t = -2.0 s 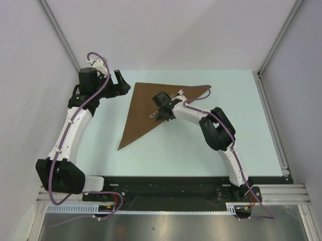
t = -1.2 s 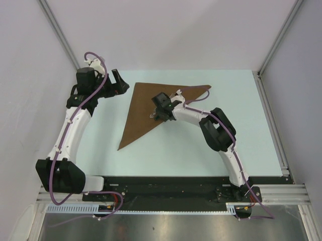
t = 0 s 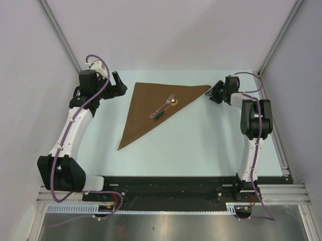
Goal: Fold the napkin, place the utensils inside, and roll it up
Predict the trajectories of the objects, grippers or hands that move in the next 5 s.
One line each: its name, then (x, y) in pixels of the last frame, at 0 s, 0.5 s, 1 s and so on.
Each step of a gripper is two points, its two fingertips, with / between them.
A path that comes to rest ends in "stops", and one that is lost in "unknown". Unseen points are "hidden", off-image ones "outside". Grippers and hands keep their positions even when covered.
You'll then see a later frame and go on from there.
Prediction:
brown cloth napkin: (154, 106) (154, 106) (154, 106) (154, 106) (154, 106) (154, 106) (153, 107) (151, 108) (149, 109) stops
robot's right gripper: (206, 94)/(210, 98) (205, 87)/(208, 91) (206, 86)/(209, 90) (210, 86)/(212, 88) (211, 87)/(211, 88) (210, 87)/(210, 87) (195, 83)/(195, 83) (168, 83)/(169, 83) (155, 95)/(155, 95) (154, 106)/(154, 106) (151, 116)/(151, 116)

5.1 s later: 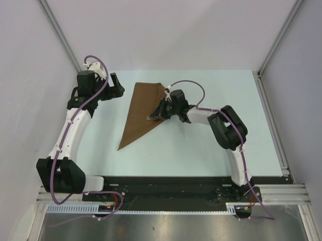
brown cloth napkin: (148, 110) (148, 110) (148, 110) (148, 110) (148, 110) (148, 110) (148, 110) (150, 108) (154, 103) stops
robot's left gripper: (107, 92)/(123, 89) (107, 92)/(123, 89) (109, 125)/(123, 119) (115, 147)/(124, 139) (117, 150)/(122, 144) (117, 149)/(120, 146) (119, 146)/(119, 146) (123, 120)/(123, 120) (159, 95)/(159, 95) (172, 102)/(172, 102) (175, 105)/(175, 105)
robot's right gripper: (151, 116)/(151, 116) (149, 117)/(154, 118) (171, 94)/(175, 94) (187, 100)/(190, 101) (186, 100)/(190, 102) (186, 100)/(190, 102) (186, 101)/(190, 103) (186, 103)/(190, 105) (188, 106)/(192, 108) (190, 109)/(193, 111) (189, 111)/(193, 113)

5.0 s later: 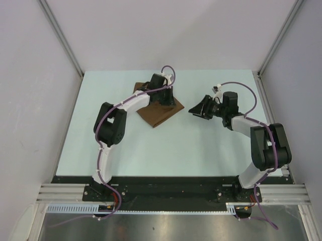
robot's left gripper: (176, 105)/(176, 105) (174, 105)/(177, 105) (155, 92)/(169, 90) (127, 107)/(139, 102) (129, 110)/(137, 107) (128, 109)/(135, 106) (129, 108)/(135, 105) (129, 107)/(135, 105) (129, 105)/(135, 102) (132, 105)/(136, 103) (136, 102)/(136, 102)
robot's right gripper: (189, 111)/(193, 113) (189, 112)/(193, 114) (188, 112)/(192, 114) (179, 100)/(183, 101) (177, 106)/(181, 107) (175, 105)/(179, 105) (175, 103)/(176, 104) (176, 106)/(176, 106) (179, 106)/(179, 106) (178, 105)/(178, 105) (178, 102)/(178, 102)

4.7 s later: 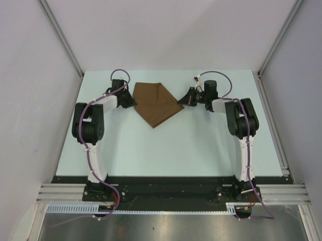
brown cloth napkin: (155, 103) (156, 102) (156, 101) (156, 101) (156, 101) (158, 102) (160, 104) (166, 105) stops
robot's left gripper: (134, 104)/(135, 104) (136, 101)/(136, 101) (136, 99)/(137, 98) (129, 101)/(141, 94) (126, 103)/(139, 97) (125, 109)/(138, 102) (127, 121)/(138, 113) (146, 123)/(151, 118) (148, 122)/(151, 120) (150, 121)/(150, 121) (151, 121)/(151, 121)
robot's right gripper: (178, 103)/(178, 103) (178, 101)/(178, 101) (179, 101)/(179, 101) (179, 98)/(184, 98) (179, 102)/(182, 103) (179, 105)/(179, 105) (182, 114)/(182, 114) (184, 121)/(184, 121) (184, 121)/(184, 121) (182, 117)/(187, 119) (158, 122)/(169, 114)

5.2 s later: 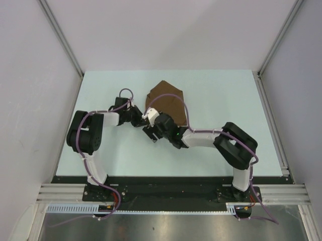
brown cloth napkin: (166, 105) (165, 106) (164, 106) (164, 106) (162, 107) (161, 115) (161, 121) stops
robot's left gripper: (151, 122)/(151, 122) (150, 124)/(150, 124) (149, 123)/(149, 123) (147, 123)/(147, 123) (140, 122)/(149, 115) (130, 133)/(141, 125) (131, 132)/(144, 130) (134, 134)/(148, 135) (138, 137)/(146, 138) (144, 134)/(144, 134) (142, 136)/(142, 136)
robot's right gripper: (150, 132)/(160, 123) (151, 129)/(160, 119) (157, 124)/(164, 116) (162, 123)/(164, 120) (159, 123)/(159, 123) (159, 133)/(159, 133) (157, 139)/(157, 139) (158, 141)/(158, 141) (158, 140)/(158, 140) (159, 139)/(159, 139) (161, 136)/(165, 134)

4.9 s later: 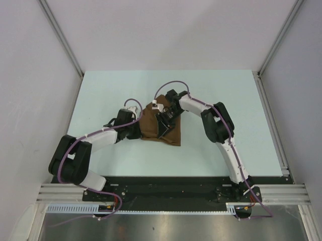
brown cloth napkin: (161, 122) (161, 122) (160, 122) (161, 123) (161, 126) (162, 129) stops
robot's left gripper: (142, 135)/(142, 135) (142, 136)/(142, 136) (142, 136)/(142, 136) (140, 137)/(144, 136) (128, 131)/(140, 129) (131, 143)/(144, 141) (137, 148)/(146, 146) (135, 142)/(144, 141) (136, 138)/(146, 137) (137, 136)/(145, 135) (141, 136)/(144, 136)
robot's right gripper: (159, 137)/(162, 136) (164, 143)/(171, 134) (158, 142)/(163, 132) (162, 139)/(162, 139) (161, 145)/(161, 145) stops

